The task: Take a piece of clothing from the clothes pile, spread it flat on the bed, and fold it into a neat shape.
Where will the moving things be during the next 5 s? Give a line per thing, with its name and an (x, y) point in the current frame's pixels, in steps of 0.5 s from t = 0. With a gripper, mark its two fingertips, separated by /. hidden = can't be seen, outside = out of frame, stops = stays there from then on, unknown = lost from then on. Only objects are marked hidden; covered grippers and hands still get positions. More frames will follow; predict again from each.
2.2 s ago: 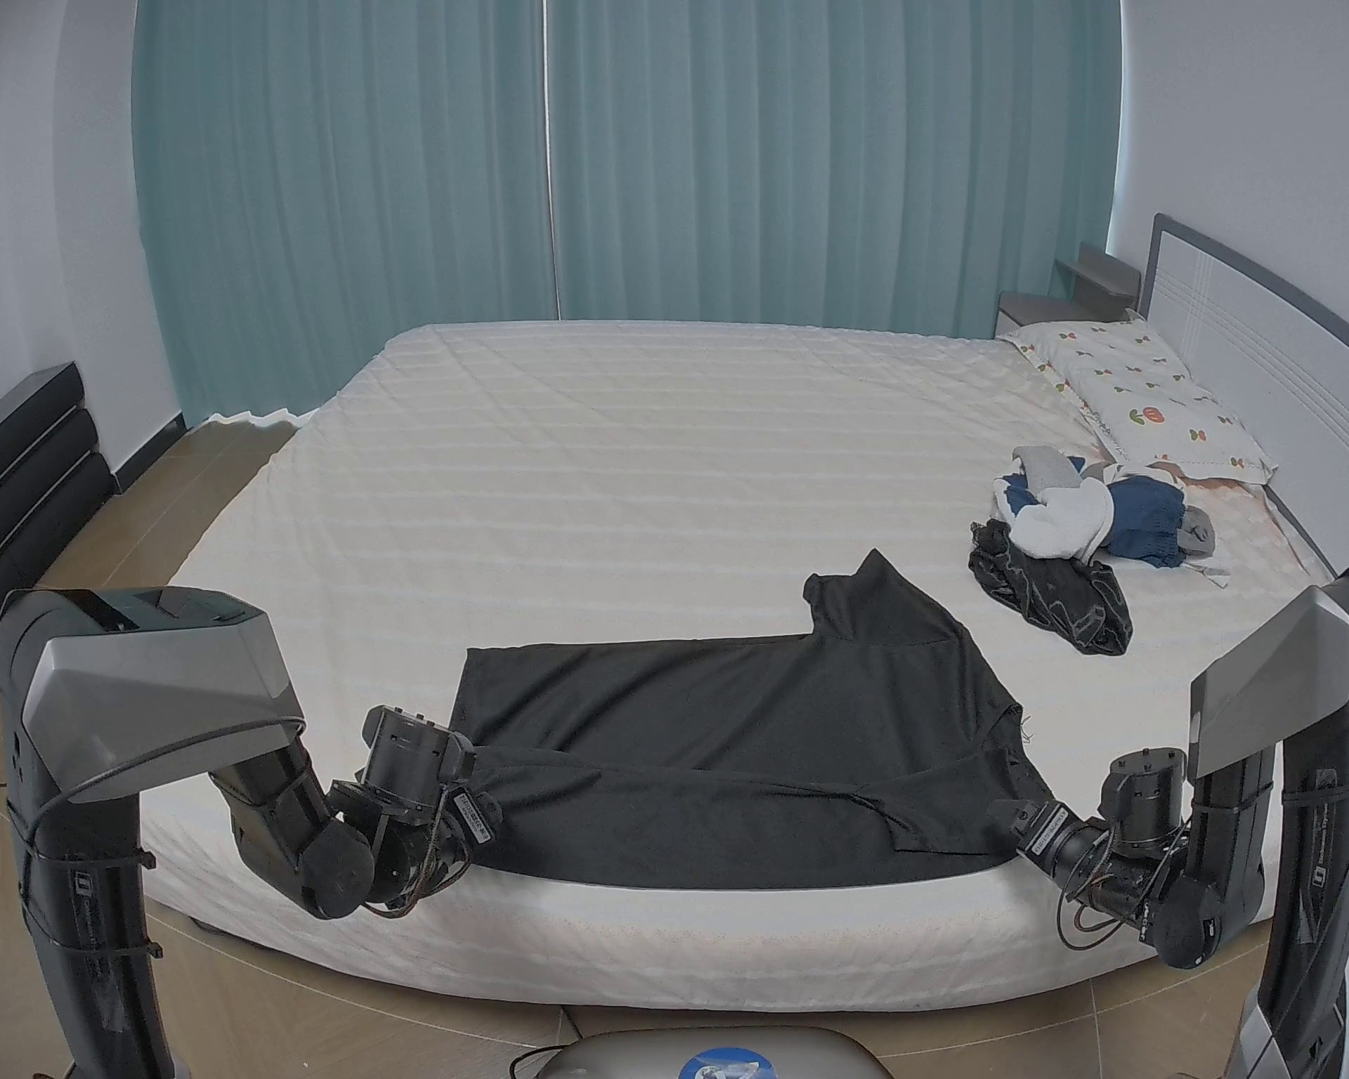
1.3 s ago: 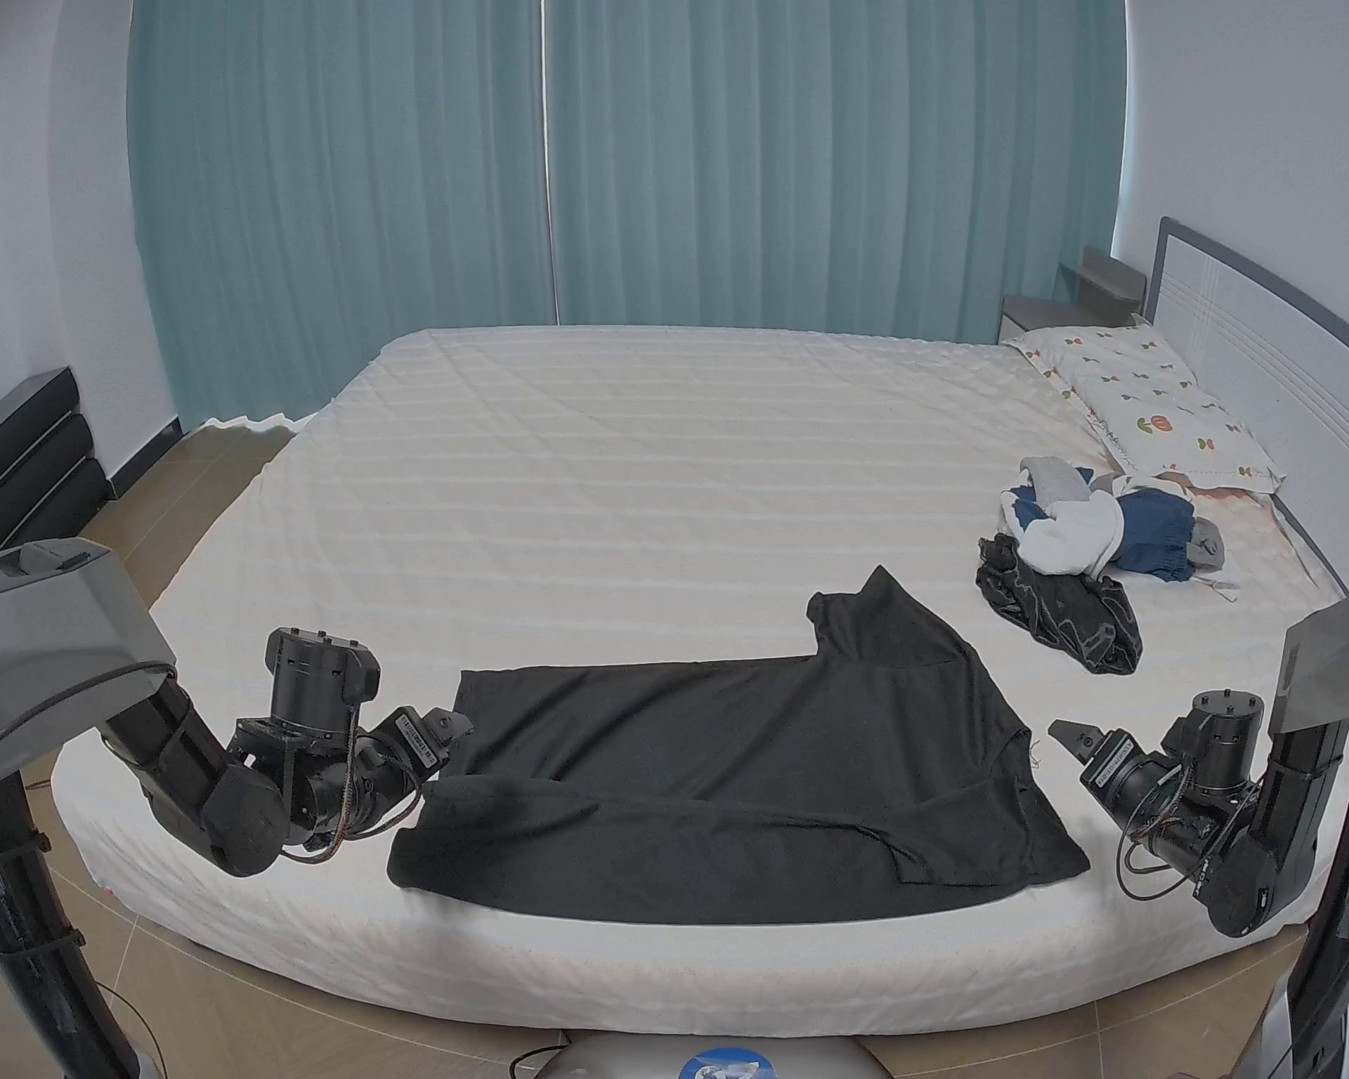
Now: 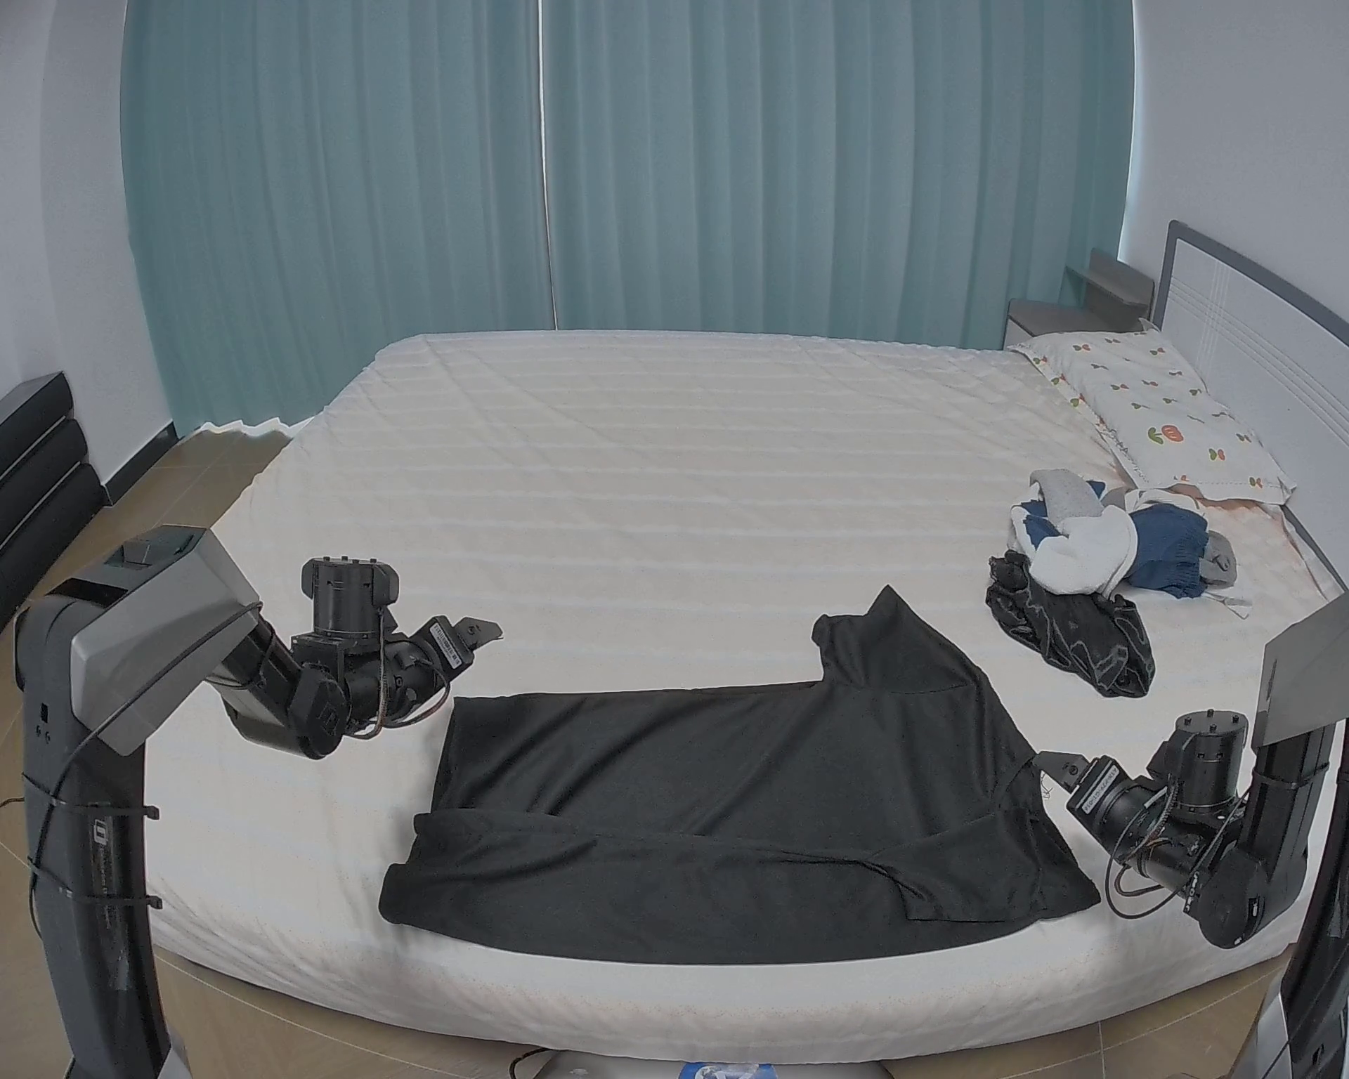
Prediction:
robot's left gripper: (435, 681)/(497, 631) (450, 692)/(509, 652) (465, 691)/(492, 672) (462, 669)/(466, 667) (456, 664)/(459, 661) (441, 690)/(493, 643) (455, 706)/(508, 662) (481, 686)/(489, 680) (470, 686)/(473, 684) stops
robot's right gripper: (1043, 752)/(1091, 806) (1029, 772)/(1079, 822) (1026, 759)/(1077, 810) (1000, 678)/(1059, 717) (956, 620)/(1019, 647) (941, 621)/(1004, 646) (933, 616)/(995, 641) (936, 613)/(998, 637) (924, 619)/(985, 640) (930, 636)/(972, 649) (962, 635)/(965, 636)

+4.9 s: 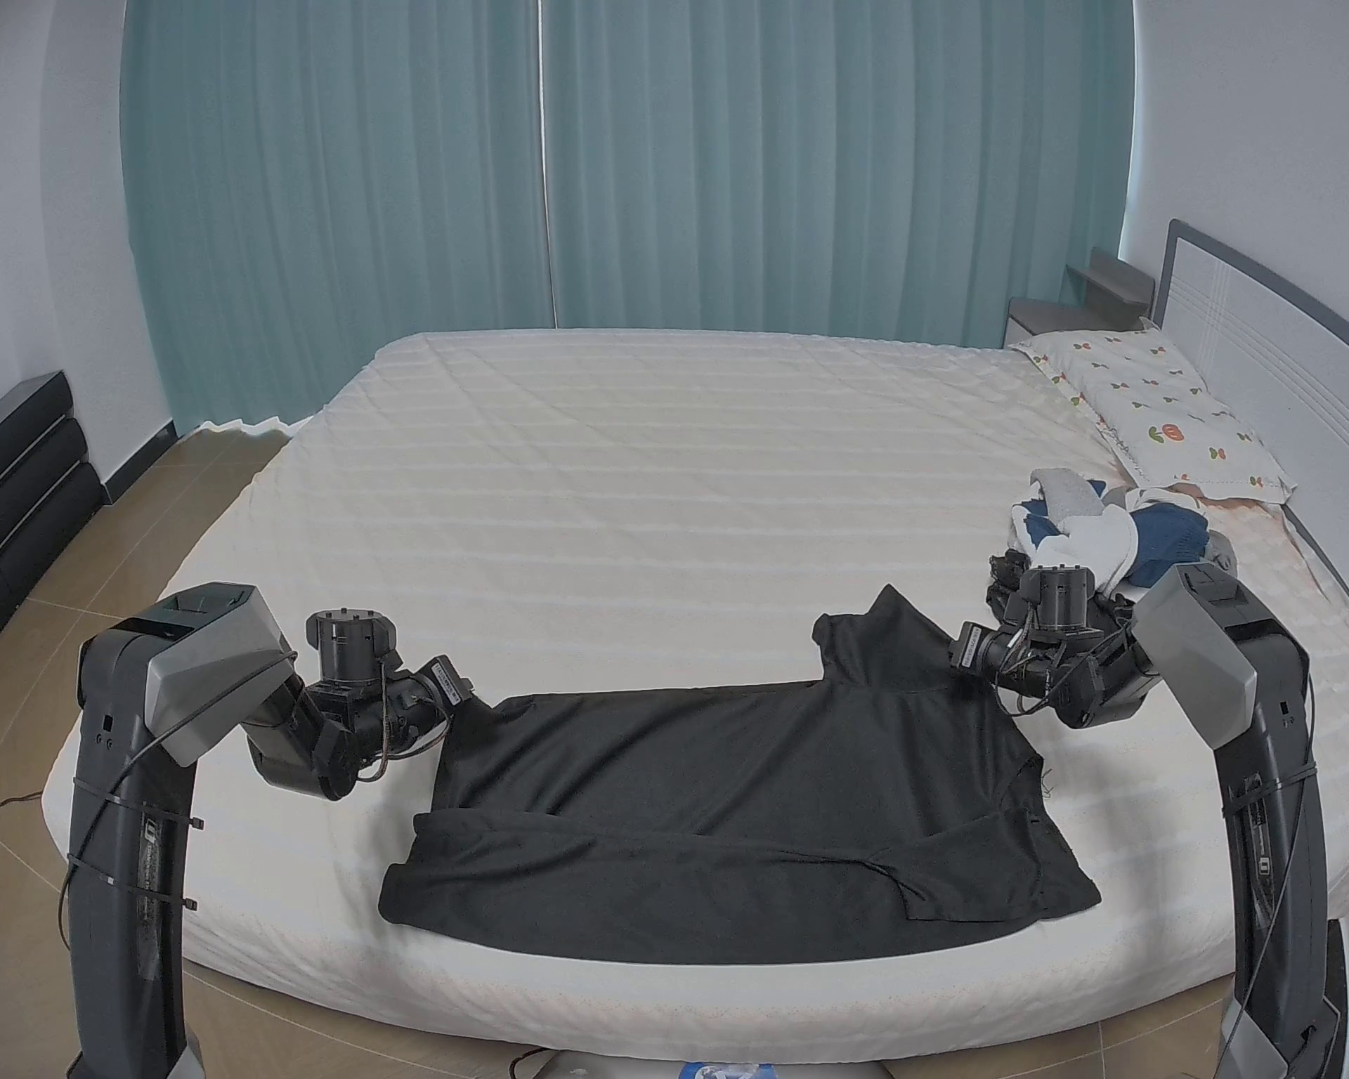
robot's left gripper: (467, 686)/(470, 684) (461, 681)/(464, 679) (446, 657)/(449, 655) (423, 640)/(425, 638) (450, 659)/(479, 631) (452, 691)/(506, 649) (475, 681)/(478, 679) (459, 676)/(463, 674) (446, 683)/(485, 657) (458, 702)/(511, 668) (474, 692)/(477, 690)
robot's right gripper: (958, 639)/(961, 640) (975, 628)/(978, 629) (992, 606)/(994, 608) (992, 610)/(994, 612) (978, 630)/(981, 631) (975, 631)/(978, 633) (977, 627)/(980, 629) (980, 619)/(983, 621) stops

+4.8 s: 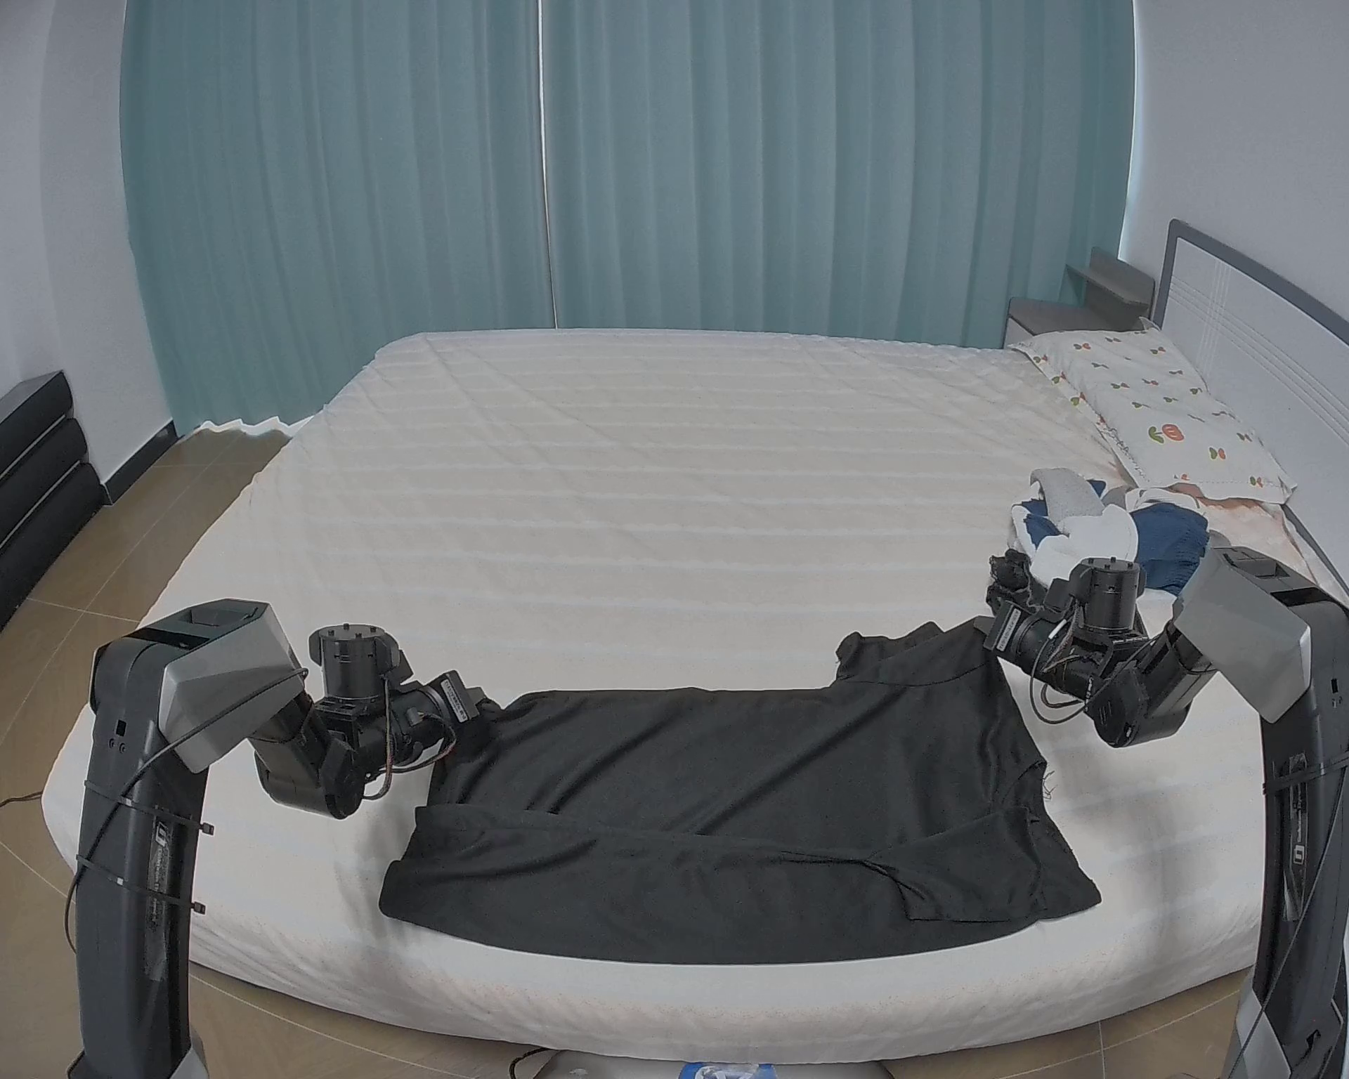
black t-shirt: (761, 809) (757, 805) (751, 800) (748, 811) (744, 827) (741, 840) stops
robot's left gripper: (479, 694)/(483, 691) (461, 678)/(464, 676) (442, 647)/(445, 645) (434, 648)/(436, 646) (421, 662)/(424, 659) (418, 720)/(422, 719) (422, 770)/(427, 769) (389, 789)/(452, 760) (381, 782)/(436, 739) stops
robot's right gripper: (984, 614)/(987, 616) (985, 609)/(988, 610) (991, 594)/(994, 596) (1002, 627)/(1005, 628) (1024, 659)/(1027, 660) (1039, 765)/(1042, 765) (1031, 832)/(1035, 832) (1022, 760)/(1069, 779) (976, 754)/(1023, 778) (991, 796)/(994, 797) (1013, 769)/(1016, 770)

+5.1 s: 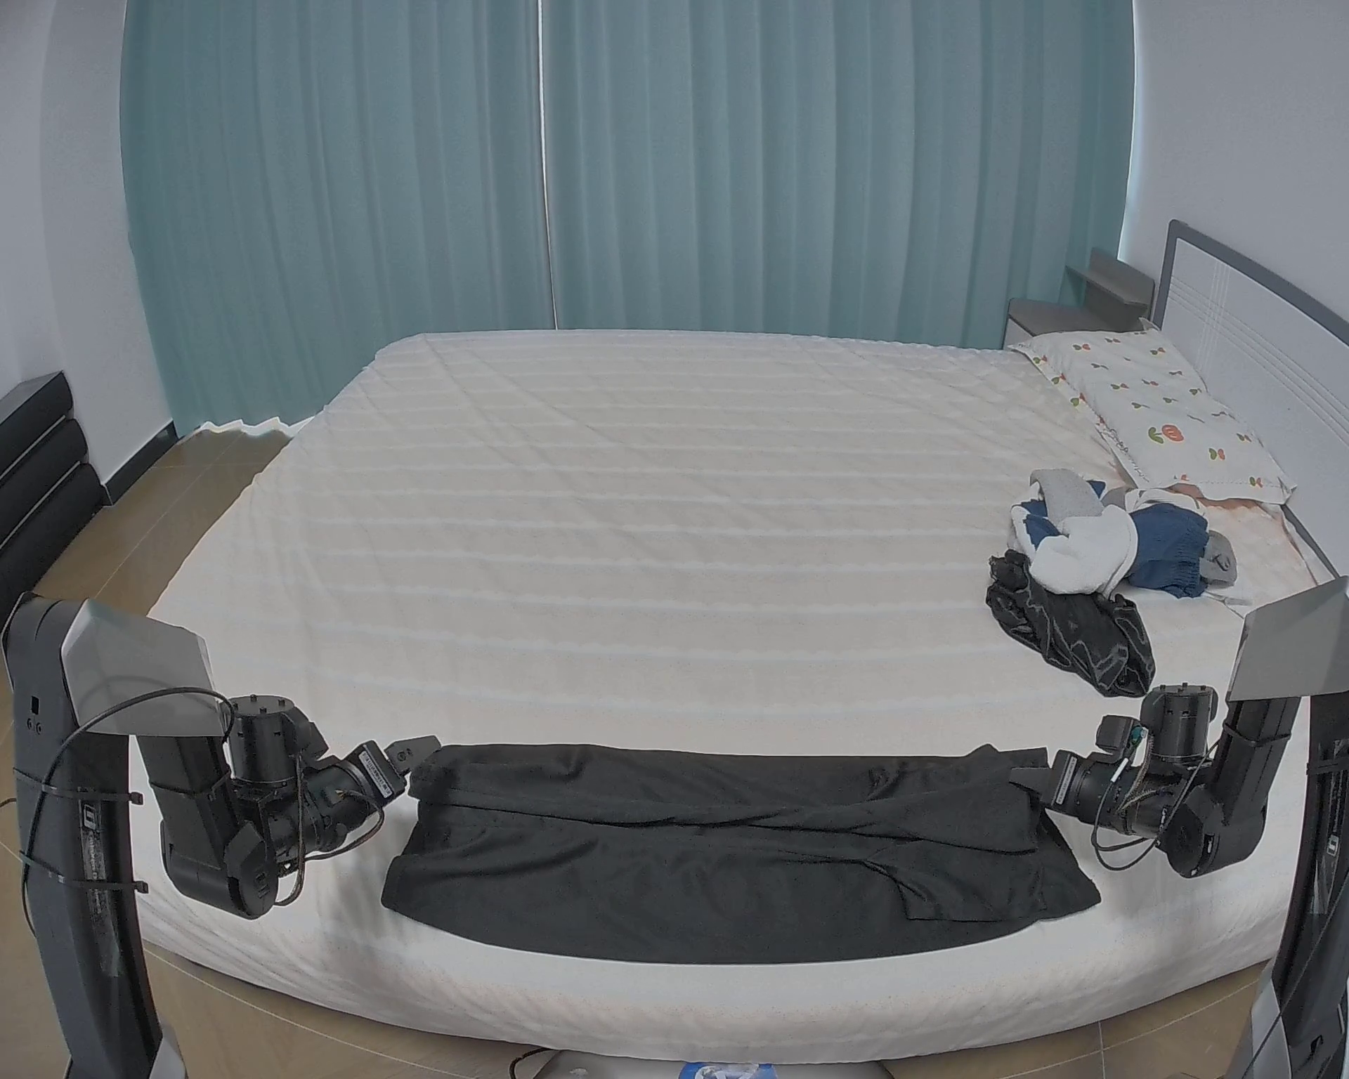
robot's left gripper: (380, 784)/(435, 741) (384, 750)/(438, 704) (422, 734)/(478, 692) (441, 739)/(467, 723) (431, 726)/(434, 724) (425, 728)/(428, 726) stops
robot's right gripper: (1016, 767)/(1018, 768) (1003, 740)/(1049, 767) (1017, 718)/(1060, 752) (1029, 713)/(1071, 748) (1026, 723)/(1065, 764) (1012, 725)/(1052, 766) (1014, 731)/(1056, 771) (1002, 736)/(1045, 772) (1024, 749)/(1028, 753) (1037, 719)/(1039, 722) (1038, 698)/(1039, 701)

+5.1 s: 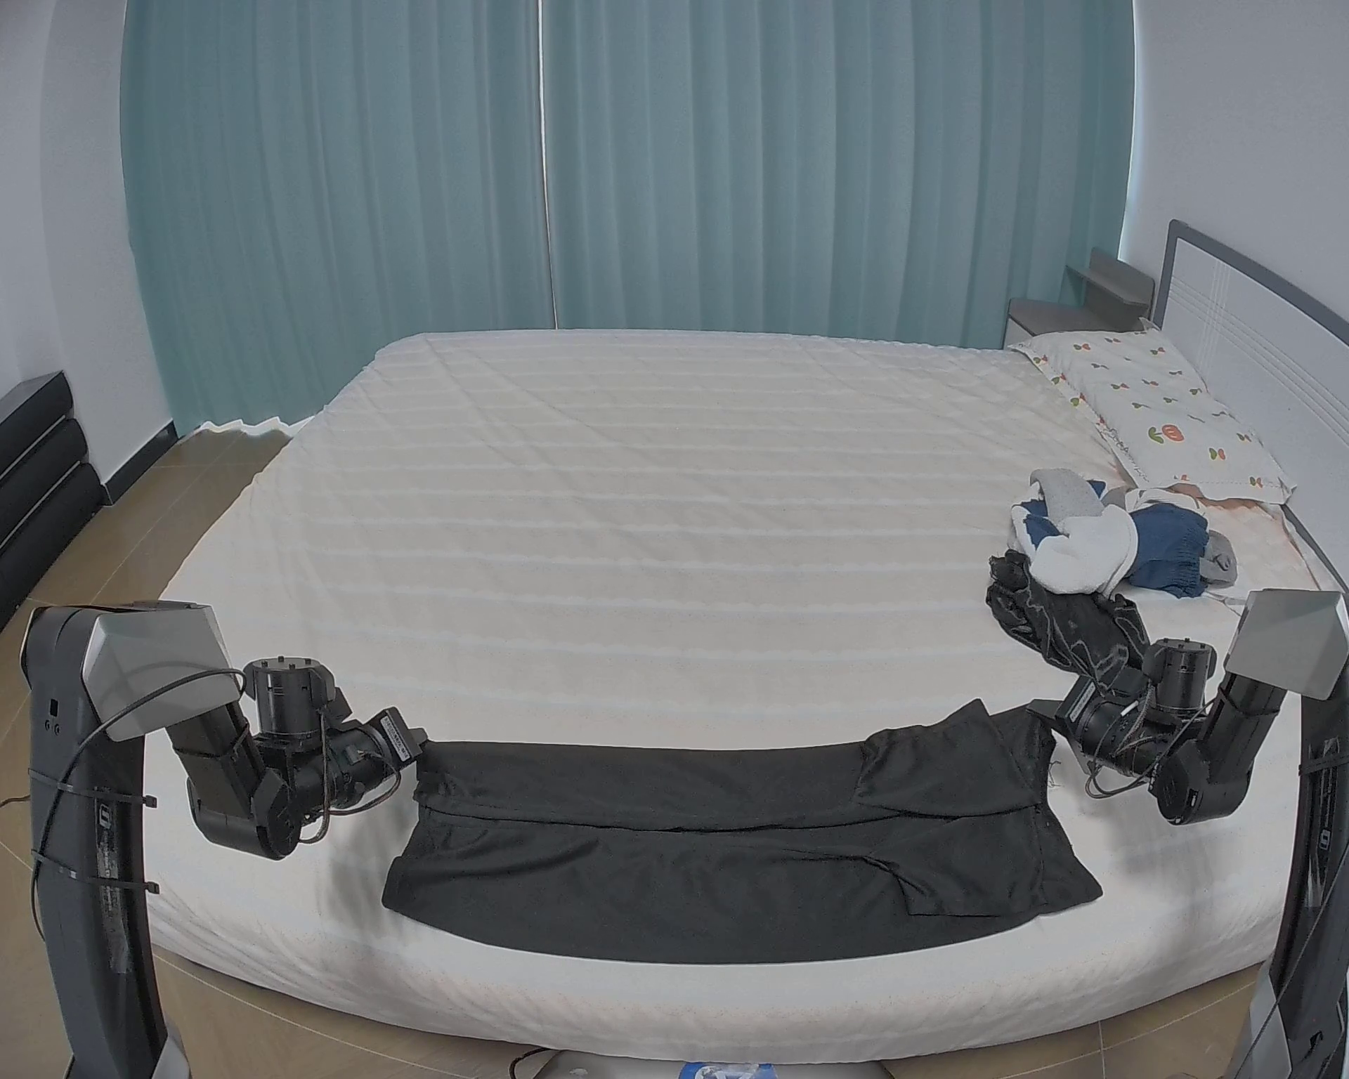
robot's left gripper: (421, 735)/(425, 732) (393, 757)/(450, 718) (399, 753)/(459, 708) (459, 742)/(523, 692) (447, 806)/(525, 779) (406, 796)/(487, 766) (410, 756)/(482, 718) (432, 749)/(456, 736) (423, 721)/(427, 718) (390, 746)/(446, 701) (374, 757)/(432, 703)
robot's right gripper: (1036, 698)/(1038, 701) (1026, 675)/(1056, 728) (1032, 673)/(1063, 728) (1026, 677)/(1058, 731) (1023, 681)/(1055, 734) (1023, 681)/(1055, 734) (1023, 682)/(1055, 735) (1022, 682)/(1054, 736) (1022, 682)/(1054, 736) (1024, 679)/(1055, 733) (1027, 692)/(1062, 747)

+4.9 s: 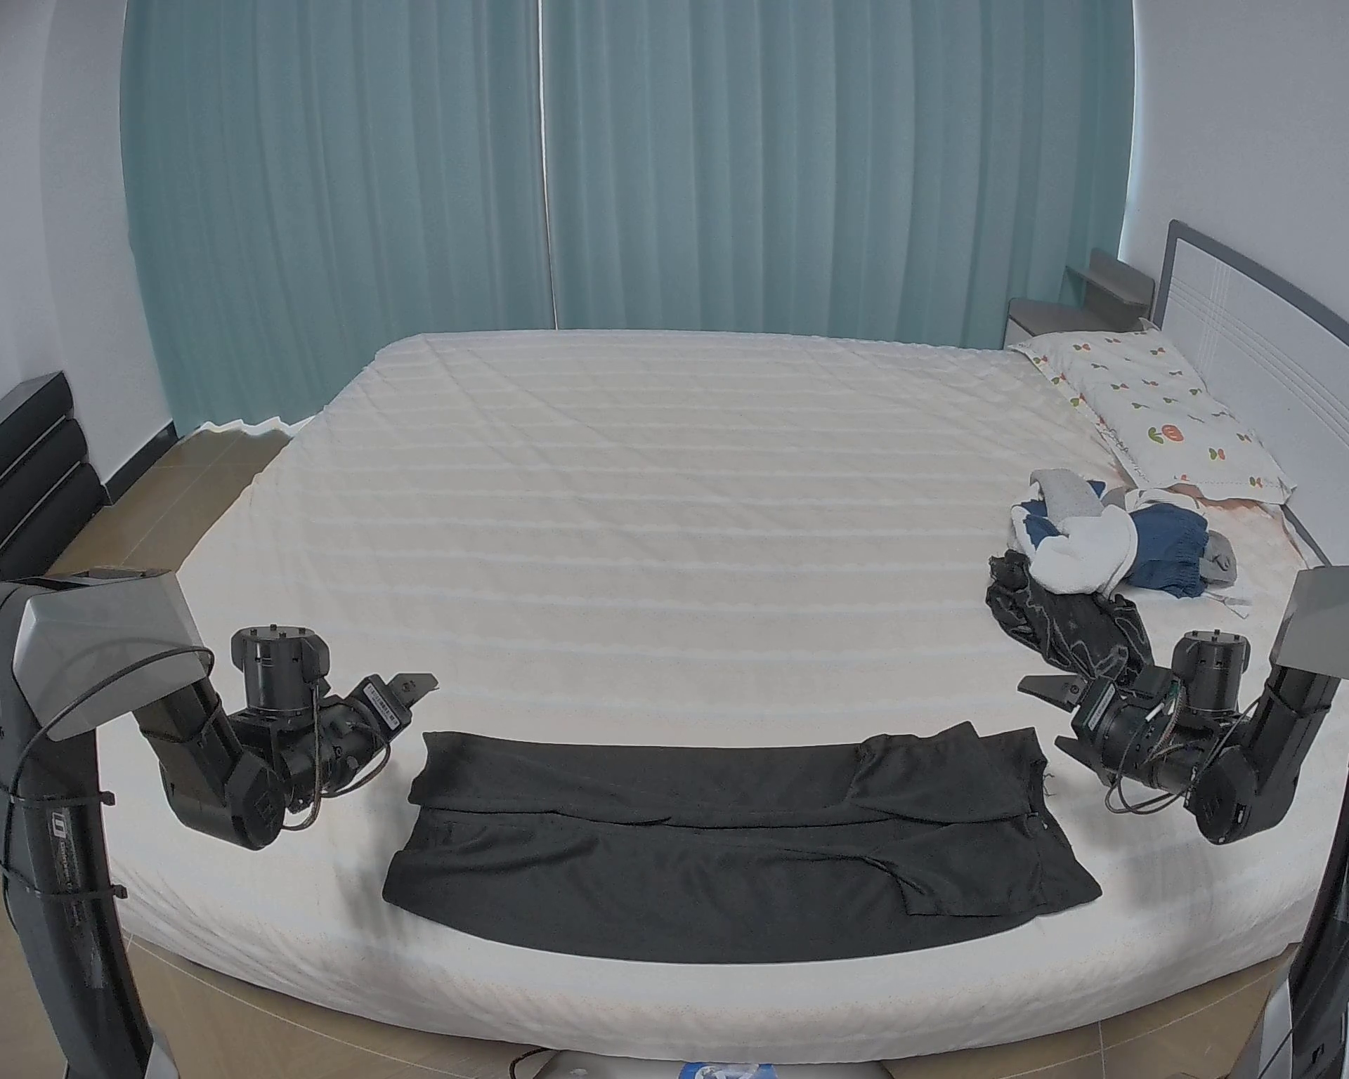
robot's left gripper: (377, 737)/(434, 682) (371, 852)/(440, 818) (392, 885)/(467, 877) (387, 882)/(448, 875) (391, 915)/(396, 915) (372, 924)/(398, 926) (355, 845)/(426, 827) (394, 809)/(468, 790) (413, 788)/(485, 774) (445, 804)/(468, 802) (440, 803)/(446, 802)
robot's right gripper: (1026, 678)/(1060, 733) (1026, 741)/(1062, 796) (1024, 751)/(1059, 807) (1025, 752)/(1060, 808) (1026, 752)/(1061, 808) (1027, 753)/(1061, 809) (1028, 753)/(1062, 809) (1019, 765)/(1053, 820) (1008, 790)/(1043, 843) (1007, 790)/(1043, 843) (1020, 777)/(1054, 832)

